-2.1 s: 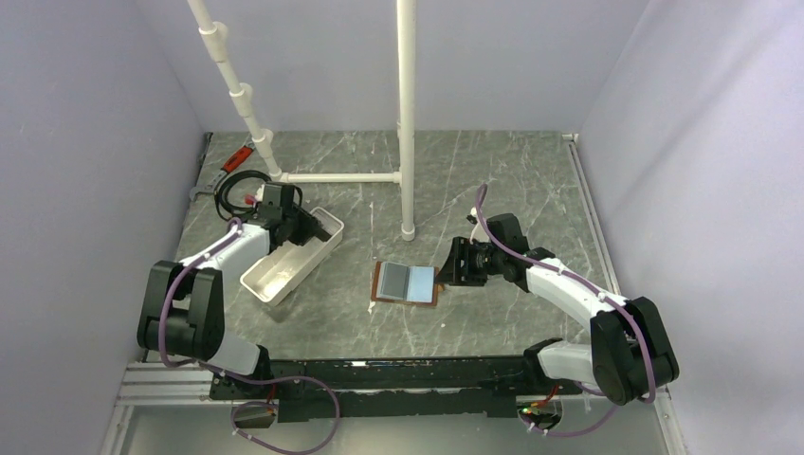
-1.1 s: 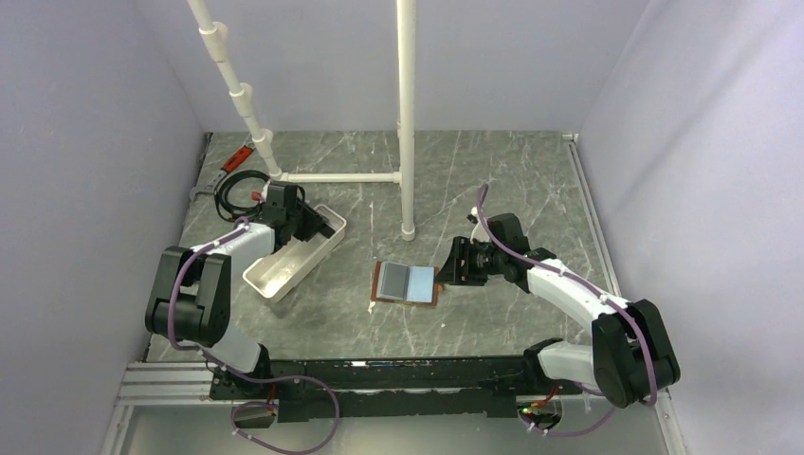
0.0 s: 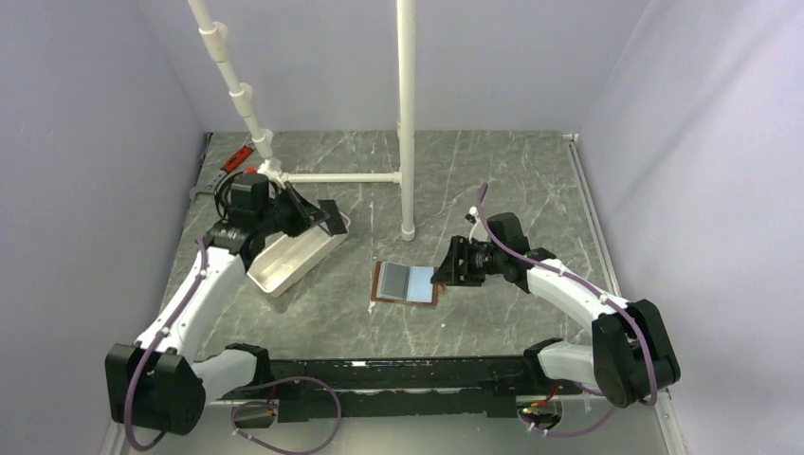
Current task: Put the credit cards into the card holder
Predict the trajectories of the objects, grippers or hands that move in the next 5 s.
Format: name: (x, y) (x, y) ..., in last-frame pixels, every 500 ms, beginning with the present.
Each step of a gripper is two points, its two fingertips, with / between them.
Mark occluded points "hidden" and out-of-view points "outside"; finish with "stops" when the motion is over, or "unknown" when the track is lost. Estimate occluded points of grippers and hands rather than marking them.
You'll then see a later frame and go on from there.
black credit card: (332, 216) (394, 260) (403, 260) (411, 286) (418, 298) (417, 298) (418, 293) (415, 292) (413, 280) stops
robot's left gripper: (328, 215)/(328, 215) (389, 257)/(389, 257) (398, 258)/(398, 258) (372, 273)/(393, 267) (369, 286)/(387, 284) stops
robot's right gripper: (431, 280)/(444, 282) (411, 260)/(417, 265) (410, 263)/(410, 263) (417, 286)/(417, 286) (424, 295)/(424, 295) (423, 296)/(423, 297) (423, 290)/(424, 290) (422, 291)/(422, 291) (418, 279)/(418, 279) stops

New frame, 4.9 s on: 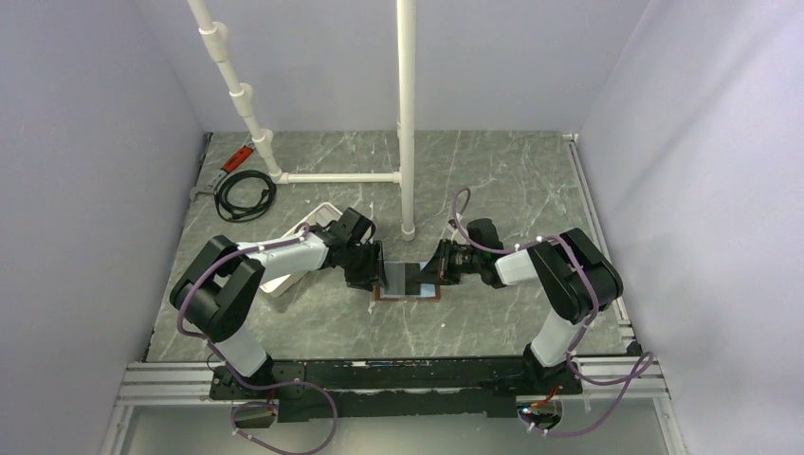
black credit card: (413, 279) (412, 279) (407, 279) (397, 279) stops
silver credit card: hidden hidden hidden hidden (327, 225) (327, 225) (328, 224) (329, 222) (330, 218) (337, 224) (389, 276)
robot's left gripper: (372, 288)/(387, 286) (368, 283)/(377, 282) (370, 283)/(374, 283) (360, 282)/(379, 281) (312, 227)/(338, 209) (325, 220)/(338, 207) (326, 220)/(334, 211) (328, 217)/(330, 215) (324, 215)/(324, 215) (330, 213)/(330, 213) (382, 269)/(382, 269)
robot's right gripper: (415, 278)/(416, 279) (417, 281)/(423, 282) (406, 282)/(411, 282) (400, 276)/(411, 277) (416, 272)/(429, 271) (427, 273)/(439, 273) (429, 275)/(441, 275) (430, 276)/(442, 276) (429, 277)/(441, 277) (427, 283)/(439, 283) (421, 280)/(424, 280)

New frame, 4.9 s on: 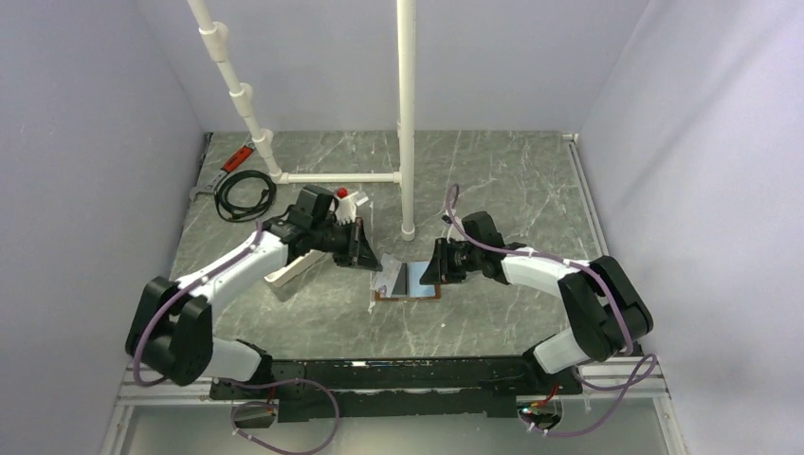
silver credit card: (388, 275) (394, 283) (399, 287) (401, 286) (405, 280) (411, 279) (415, 279) (419, 279) stops
robot's left gripper: (380, 267)/(380, 267) (391, 276)/(391, 276) (394, 280)/(394, 280) (396, 279)/(396, 279) (399, 273)/(399, 273) (405, 270)/(405, 270) (407, 274)/(413, 273) (412, 282)/(426, 281) (389, 272)/(419, 272) (371, 285)/(400, 280) (389, 274)/(414, 272)
robot's right gripper: (421, 281)/(424, 281) (426, 280)/(427, 280) (426, 280)/(427, 281) (426, 281)/(427, 281) (426, 281)/(427, 281) (426, 281)/(427, 281) (435, 283)/(441, 284) stops

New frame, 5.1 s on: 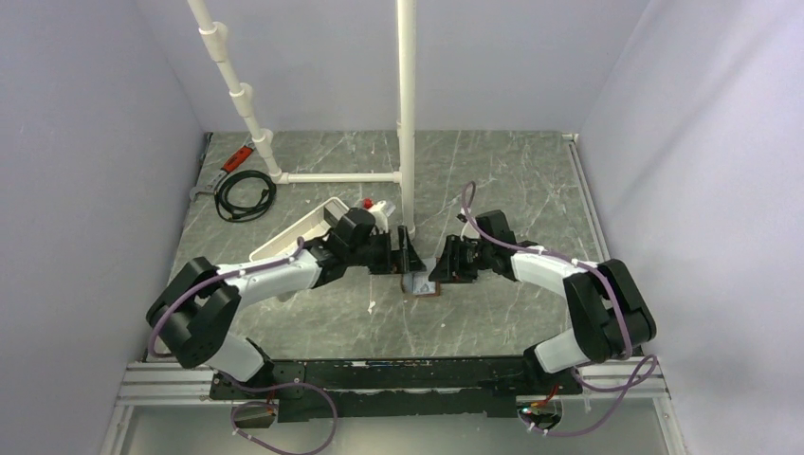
robot's left gripper: (401, 268)/(425, 267) (423, 274)/(446, 273) (427, 282)/(431, 281) stops
robot's right gripper: (429, 278)/(438, 280) (453, 267)/(467, 269) (452, 274)/(461, 275) (446, 270)/(455, 271) (446, 273)/(454, 273) (451, 271)/(453, 271) (448, 271)/(455, 271) (445, 277)/(453, 276) (450, 274)/(450, 274) (446, 274)/(446, 274) (440, 275)/(440, 275)

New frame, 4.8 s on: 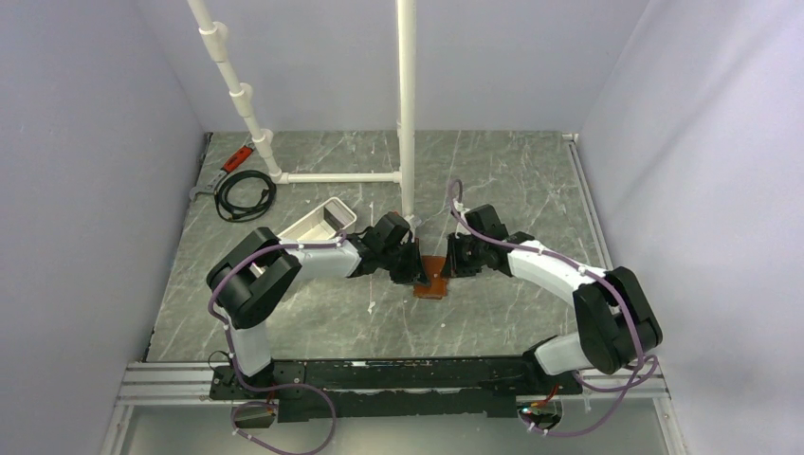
robot's left gripper: (429, 284)/(429, 284) (429, 284)/(429, 284) (421, 281)/(424, 281) (420, 274)/(420, 274) (420, 274)/(420, 274) (420, 274)/(420, 274) (420, 274)/(420, 274) (420, 275)/(420, 275) (416, 275)/(419, 275) (391, 255)/(409, 256) (366, 272)/(386, 274)
robot's right gripper: (441, 275)/(442, 275) (435, 275)/(435, 275) (435, 274)/(436, 274) (434, 276)/(434, 276) (433, 275)/(434, 275) (432, 276)/(432, 276) (426, 280)/(427, 280) (423, 278)/(424, 279) (418, 269)/(424, 274) (408, 257)/(442, 257) (412, 274)/(444, 274)

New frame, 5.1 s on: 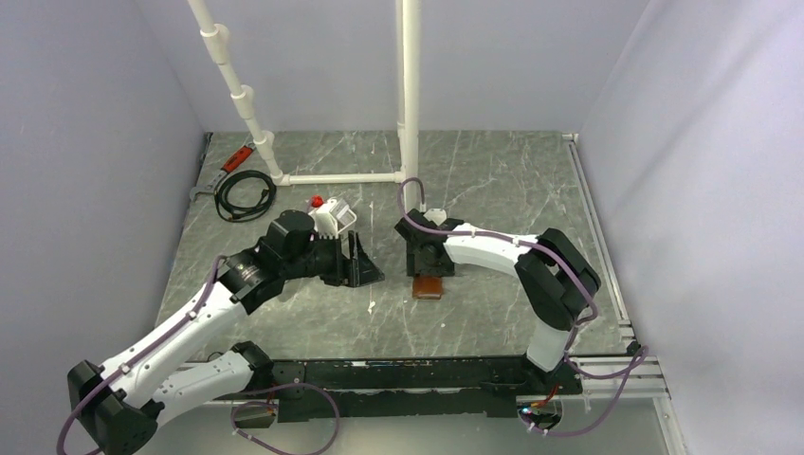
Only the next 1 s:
brown leather card holder: (427, 278) (498, 217) (517, 165)
robot's left gripper: (362, 272)/(383, 275) (349, 270)/(371, 274) (319, 264)/(343, 270)
robot's right gripper: (418, 273)/(440, 273) (492, 209)/(511, 215) (506, 164)/(537, 172)

